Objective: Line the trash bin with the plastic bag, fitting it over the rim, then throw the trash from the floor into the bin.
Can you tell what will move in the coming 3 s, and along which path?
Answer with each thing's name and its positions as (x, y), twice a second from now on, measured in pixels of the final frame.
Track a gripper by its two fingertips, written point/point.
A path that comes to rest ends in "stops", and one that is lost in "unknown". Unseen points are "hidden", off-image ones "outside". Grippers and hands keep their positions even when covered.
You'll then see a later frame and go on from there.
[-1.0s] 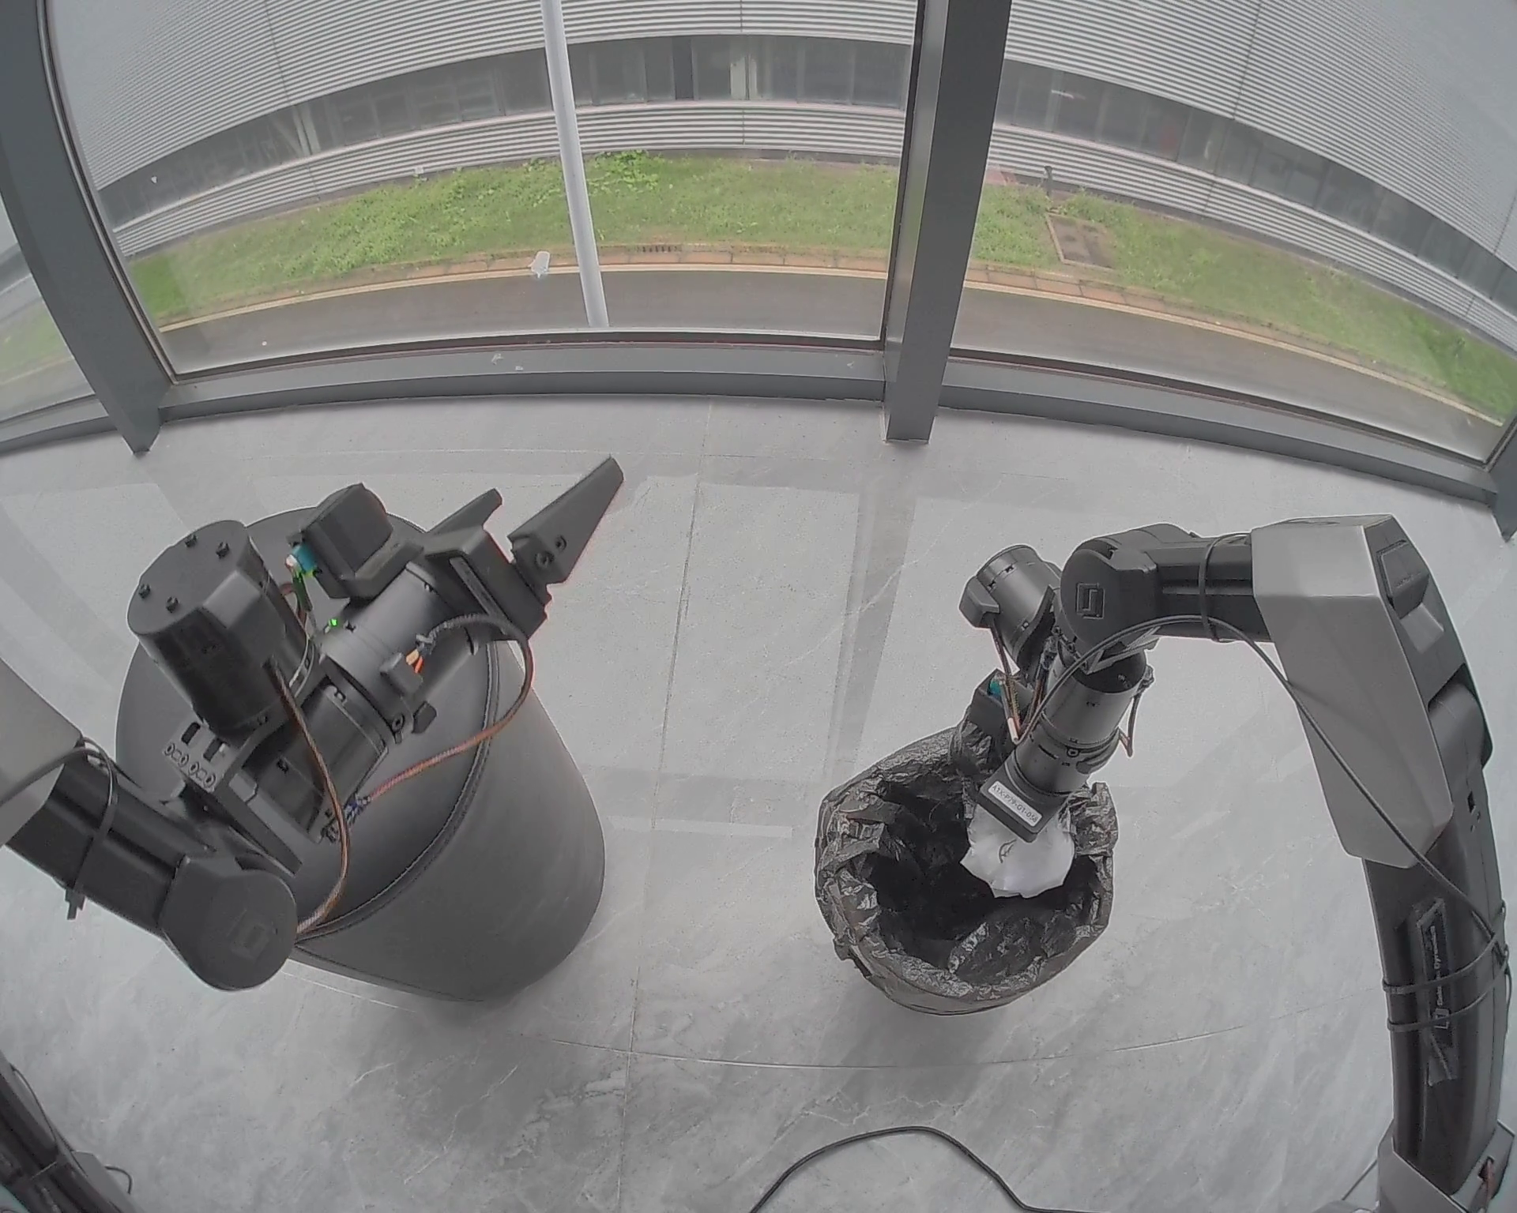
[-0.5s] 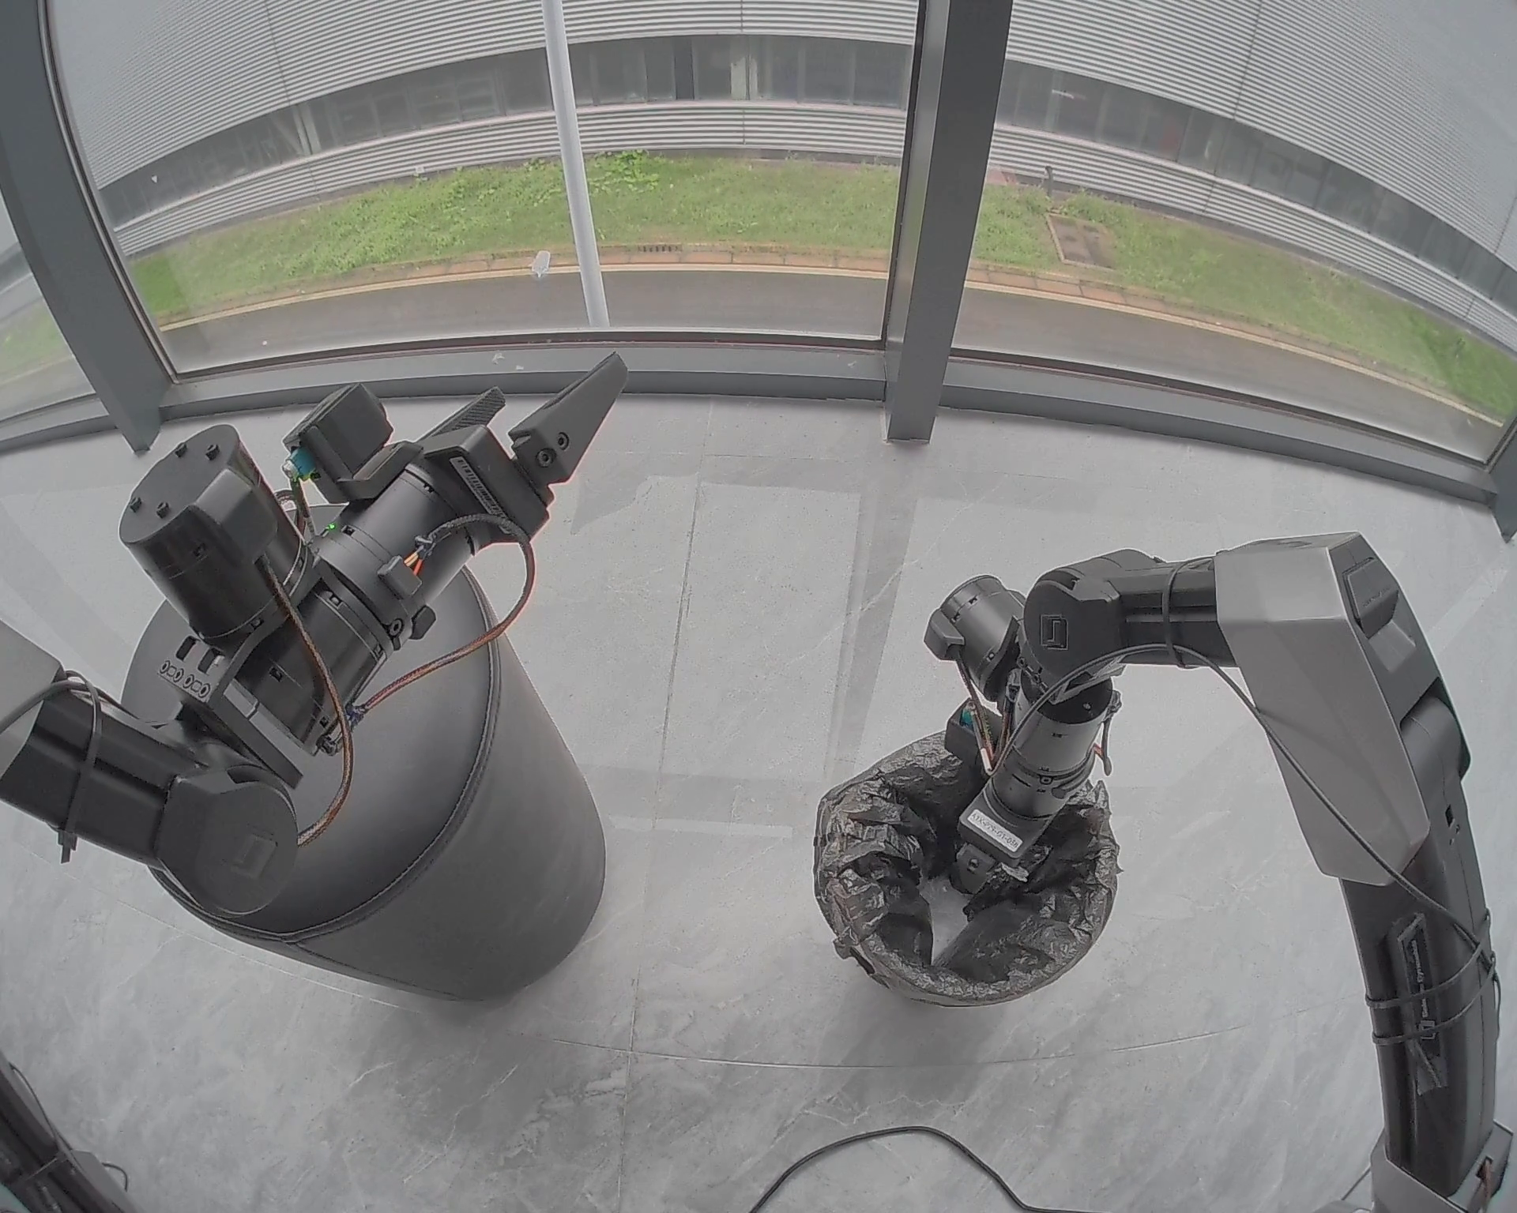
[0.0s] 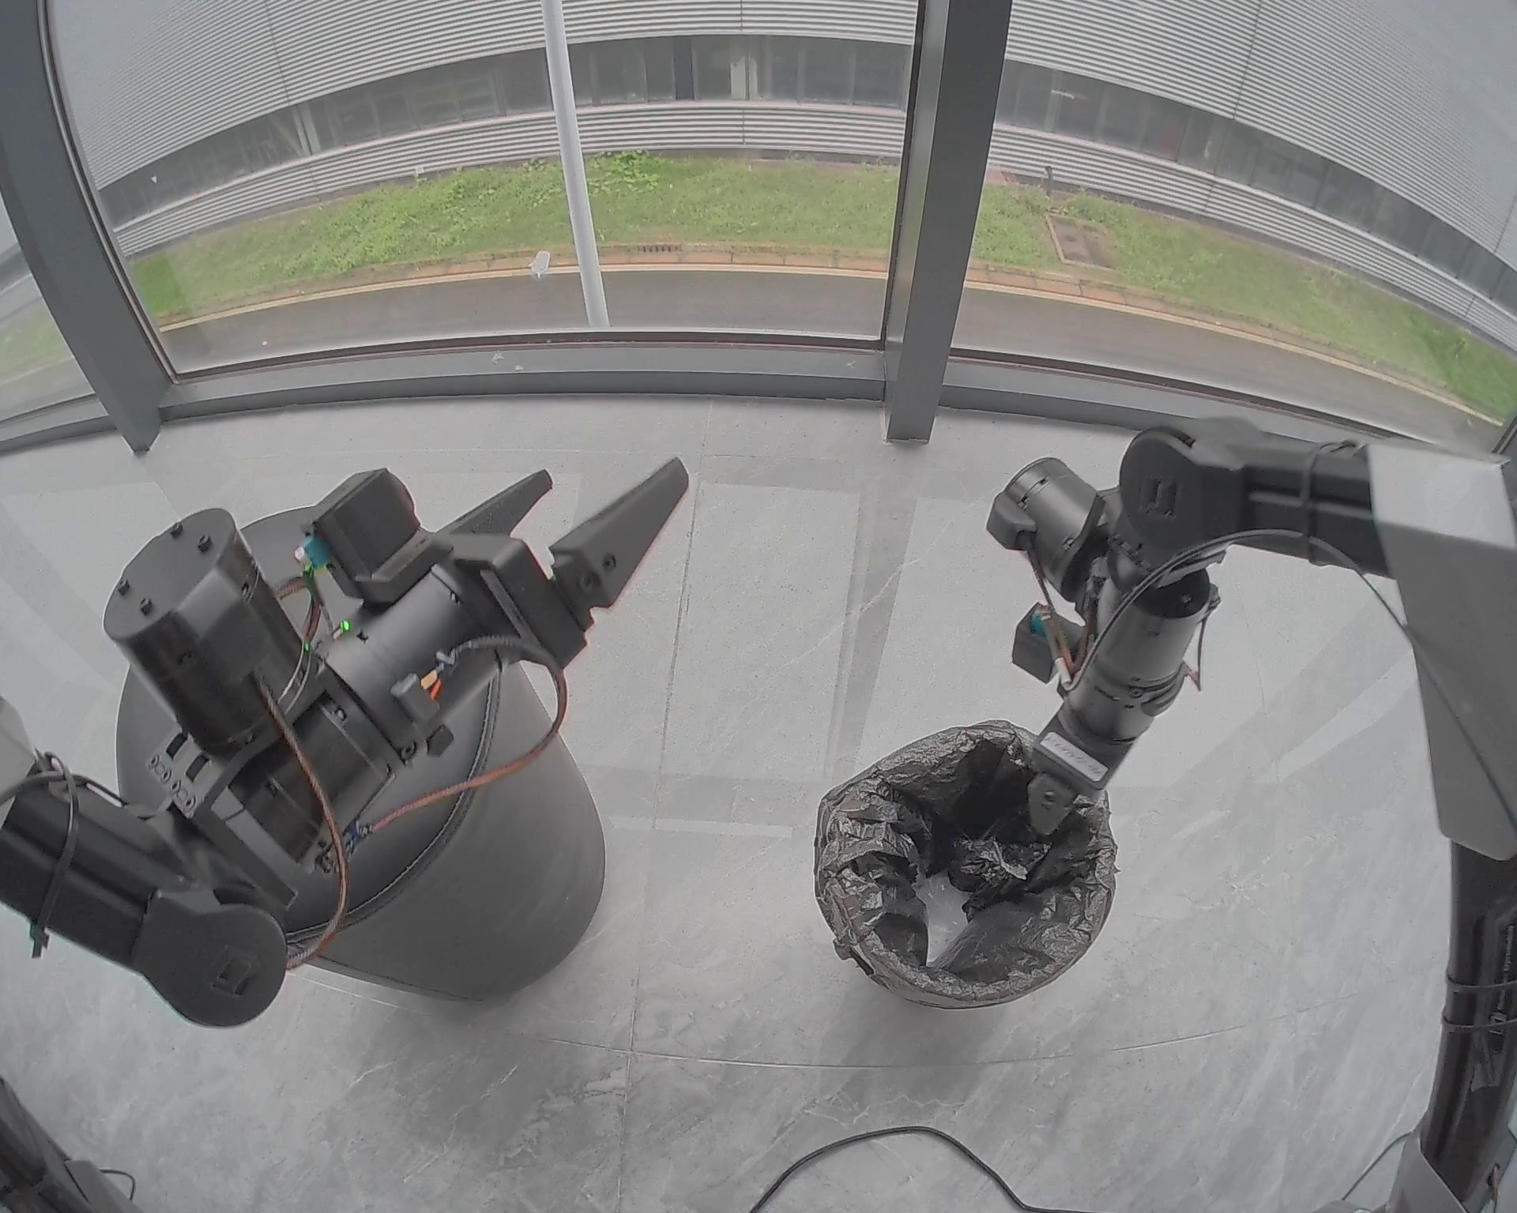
robot's left gripper: (548, 478)/(675, 470) (336, 610)/(438, 629) (195, 695)/(278, 743) (101, 751)/(187, 806) (34, 869)/(131, 931) (100, 1024)/(214, 1088) (32, 1017)/(131, 1038)
robot's right gripper: (1046, 816)/(1118, 721) (1385, 670)/(1448, 504) outside outside outside (1448, 1000)/outside (1462, 986)/outside

